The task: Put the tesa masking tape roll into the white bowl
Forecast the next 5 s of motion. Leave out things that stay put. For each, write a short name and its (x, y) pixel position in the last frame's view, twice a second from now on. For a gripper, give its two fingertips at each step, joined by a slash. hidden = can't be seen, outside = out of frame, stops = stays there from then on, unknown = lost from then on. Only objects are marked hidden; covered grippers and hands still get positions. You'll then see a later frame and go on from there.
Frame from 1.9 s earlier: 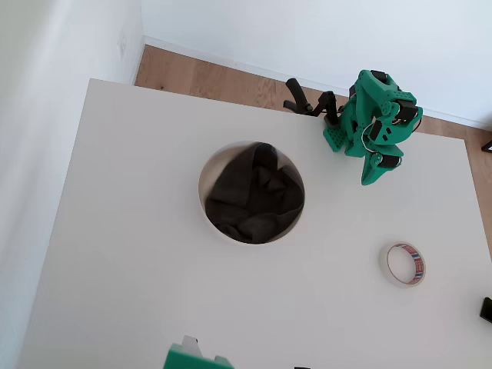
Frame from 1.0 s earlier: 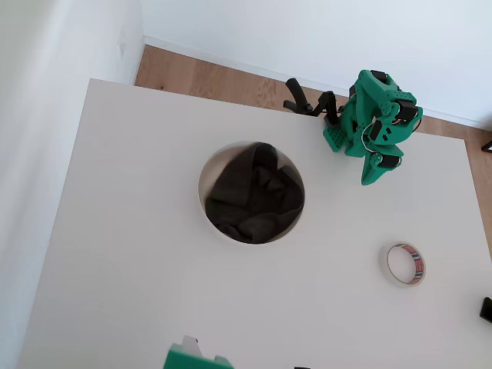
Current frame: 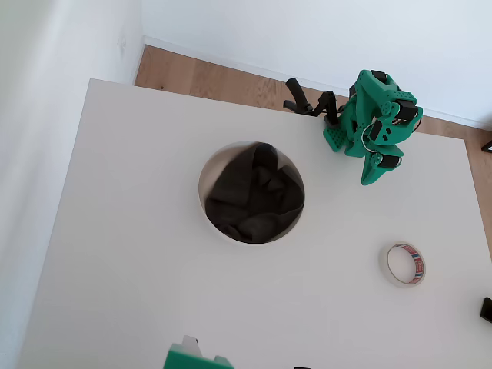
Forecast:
masking tape roll: (403, 264) (403, 264) (403, 264) (403, 264) (403, 264) (403, 264) (402, 263) (399, 260) (397, 257) (398, 248) (447, 224)
gripper: (362, 186)/(362, 186) (362, 186)/(362, 186) (376, 192)/(377, 192) (393, 224)/(396, 229) (388, 238)/(394, 249) (390, 240)/(395, 253) (392, 240)/(397, 251) (386, 235)/(390, 247) (385, 233)/(387, 240) (389, 232)/(389, 234) (426, 208)/(427, 210)

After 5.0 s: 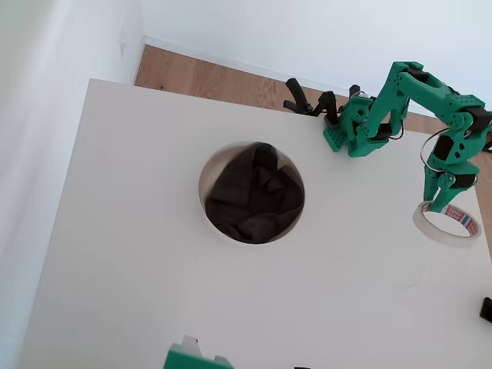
masking tape roll: (447, 224) (376, 174) (260, 183) (237, 197) (228, 203) stops
gripper: (426, 208)/(427, 210) (364, 169)/(365, 170) (262, 181)/(261, 181) (248, 190)/(244, 191) (249, 190)/(249, 190) (249, 188)/(249, 188) (367, 201)/(367, 201) (417, 164)/(417, 164) (381, 184)/(381, 184) (367, 188)/(367, 188) (363, 186)/(363, 186)

